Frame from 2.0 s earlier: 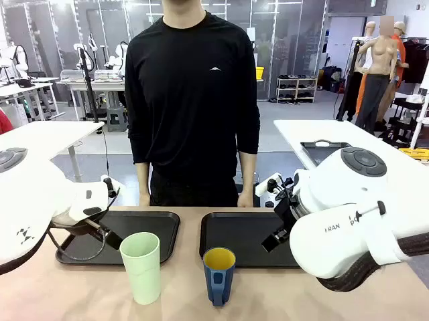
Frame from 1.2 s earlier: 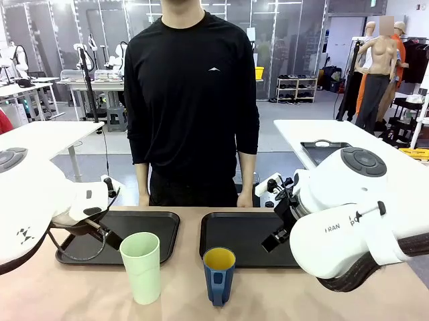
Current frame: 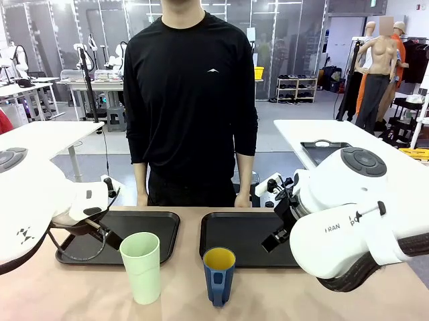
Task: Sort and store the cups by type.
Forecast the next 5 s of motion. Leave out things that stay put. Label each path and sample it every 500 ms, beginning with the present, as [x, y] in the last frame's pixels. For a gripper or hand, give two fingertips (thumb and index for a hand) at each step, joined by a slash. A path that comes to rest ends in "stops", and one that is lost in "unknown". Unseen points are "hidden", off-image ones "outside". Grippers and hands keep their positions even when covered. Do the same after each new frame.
hand on the left: [147, 212]/[142, 221] [147, 212]/[143, 221] [147, 212]/[143, 221] [147, 212]/[143, 221] [147, 212]/[143, 221] [147, 212]/[142, 221] [133, 161]/[126, 162] [120, 110]/[110, 104] [117, 89]/[105, 83] [160, 185]/[141, 213] [160, 187]/[145, 216]
hand on the right: [235, 211]/[241, 219] [236, 210]/[241, 218] [236, 210]/[241, 218] [236, 210]/[241, 218] [235, 210]/[240, 218] [234, 209]/[239, 217] [234, 209]/[240, 217] [235, 208]/[240, 216] [234, 207]/[240, 214] [229, 203]/[234, 207] [229, 199]/[232, 203]
robot's left gripper: [121, 247]/[100, 233] [110, 229]/[88, 214] [112, 196]/[87, 178] [113, 195]/[88, 177] [100, 201]/[75, 185] [73, 220]/[48, 208] [74, 231]/[48, 222] stops
robot's right gripper: [289, 230]/[267, 247] [306, 210]/[281, 228] [311, 169]/[278, 190] [311, 168]/[276, 187] [325, 176]/[292, 194] [358, 199]/[327, 214] [366, 223]/[334, 234] stops

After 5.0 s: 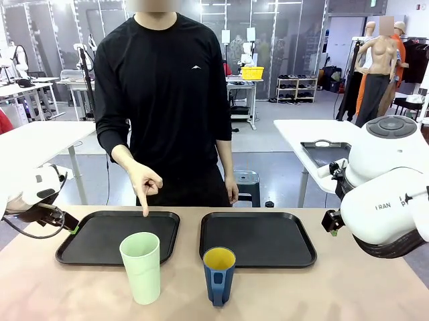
hand on the right: [229, 199]/[232, 203] [234, 204]/[238, 209] [238, 206]/[242, 213] stops
robot's left gripper: [74, 231]/[48, 222] [74, 231]/[48, 222] [69, 239]/[46, 225] [46, 251]/[41, 227] [33, 260]/[45, 232] [32, 260]/[44, 232] [38, 273]/[56, 245] [63, 289]/[83, 260] [92, 288]/[109, 259] [91, 292]/[112, 262] [94, 287]/[113, 259]

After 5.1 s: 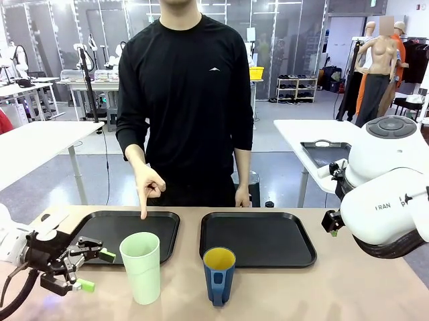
light green cup: [142, 267] [142, 267] [142, 267] [142, 267] [142, 267] [142, 267] [143, 267] [146, 269] [151, 271] [153, 271] [152, 275]
hand on the left: [163, 191]/[143, 219] [165, 190]/[145, 218] [166, 190]/[148, 218] [167, 190]/[150, 218] [168, 191]/[151, 219] [169, 191]/[151, 219] [169, 191]/[152, 219] [170, 191]/[152, 219] [170, 191]/[152, 219] [170, 190]/[152, 219] [168, 188]/[153, 212]
robot's left gripper: [95, 288]/[114, 260] [101, 287]/[117, 260] [109, 278]/[124, 253] [116, 273]/[130, 249] [117, 271]/[131, 247] [119, 273]/[134, 249] [125, 277]/[140, 253] [135, 280]/[150, 256] [147, 287]/[164, 262] [153, 291]/[170, 267] [158, 292]/[170, 276]

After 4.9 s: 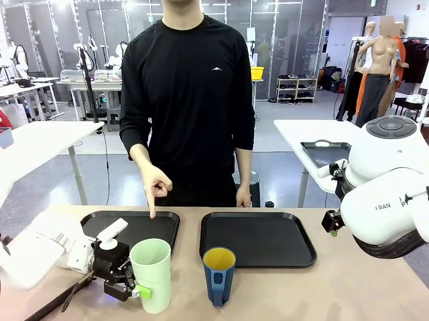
light green cup: [152, 275] [151, 274] [133, 249] [122, 246] [121, 246] [121, 246] [121, 246] [121, 246] [121, 245] [120, 237] [118, 207]
hand on the left: [170, 189]/[152, 218] [161, 184]/[156, 188] [145, 207]/[143, 216] [145, 208]/[143, 217] [144, 208]/[143, 217] [111, 137]/[99, 135] [118, 142]/[104, 150] [138, 171]/[124, 194] [145, 178]/[131, 203] [149, 178]/[134, 203] [152, 175]/[136, 199]
hand on the right: [237, 207]/[242, 213] [237, 207]/[241, 213] [232, 209]/[237, 217] [230, 209]/[235, 217] [230, 209]/[235, 217] [230, 209]/[235, 217] [229, 206]/[233, 213] [228, 201]/[230, 207] [229, 202]/[232, 208] [230, 204]/[235, 210] [233, 207]/[237, 213]
robot's left gripper: [157, 293]/[170, 275] [152, 293]/[169, 271] [137, 269]/[154, 248] [124, 264]/[140, 242] [124, 265]/[140, 243] [124, 265]/[140, 243] [124, 265]/[140, 243] [124, 265]/[140, 243] [124, 265]/[140, 243] [124, 255]/[139, 234] [123, 219]/[132, 201]

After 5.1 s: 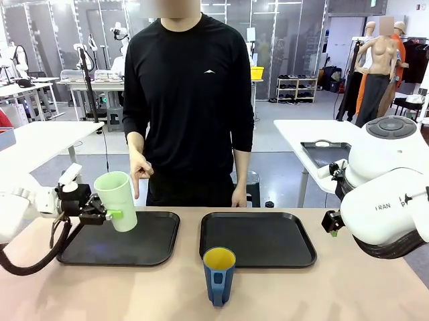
light green cup: [117, 201] [120, 197] [119, 198] [120, 207] [120, 215] stops
hand on the left: [152, 174]/[137, 199] [153, 173]/[138, 198] [153, 174]/[138, 199] [153, 174]/[138, 199] [153, 174]/[137, 199] [153, 175]/[138, 199] [147, 192]/[138, 207] [143, 205]/[139, 214] [145, 208]/[142, 216] stops
robot's left gripper: [124, 214]/[132, 197] [126, 209]/[133, 194] [126, 211]/[133, 195] [127, 224]/[134, 209] [126, 228]/[134, 212] [124, 228]/[133, 211] [123, 230]/[132, 212] [114, 228]/[122, 211] [99, 228]/[106, 211] stops

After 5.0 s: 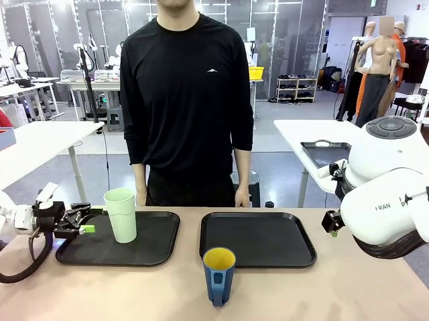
hand on the left: [145, 211]/[141, 219] [146, 210]/[142, 219] [146, 210]/[142, 219] [146, 210]/[142, 218] [144, 208]/[141, 217] [141, 206]/[138, 215] [138, 202]/[134, 212] [140, 203]/[136, 213] [143, 207]/[140, 216] stops
hand on the right: [236, 207]/[241, 215] [234, 207]/[240, 214] [233, 207]/[239, 214] [226, 195]/[232, 206] [210, 163]/[218, 187] [203, 170]/[217, 198] [199, 169]/[213, 197] [199, 170]/[211, 199] stops
robot's left gripper: [95, 229]/[103, 211] [95, 229]/[103, 211] [80, 228]/[87, 210] [44, 236]/[50, 213] [40, 247]/[46, 223] stops
robot's right gripper: [365, 223]/[334, 233] [365, 223]/[334, 233] [365, 223]/[334, 233] [365, 223]/[334, 233] [365, 223]/[334, 233] [365, 223]/[334, 233] [365, 223]/[334, 233] [365, 223]/[334, 233] [361, 219]/[334, 235] [361, 208]/[349, 235] [340, 206]/[346, 236]

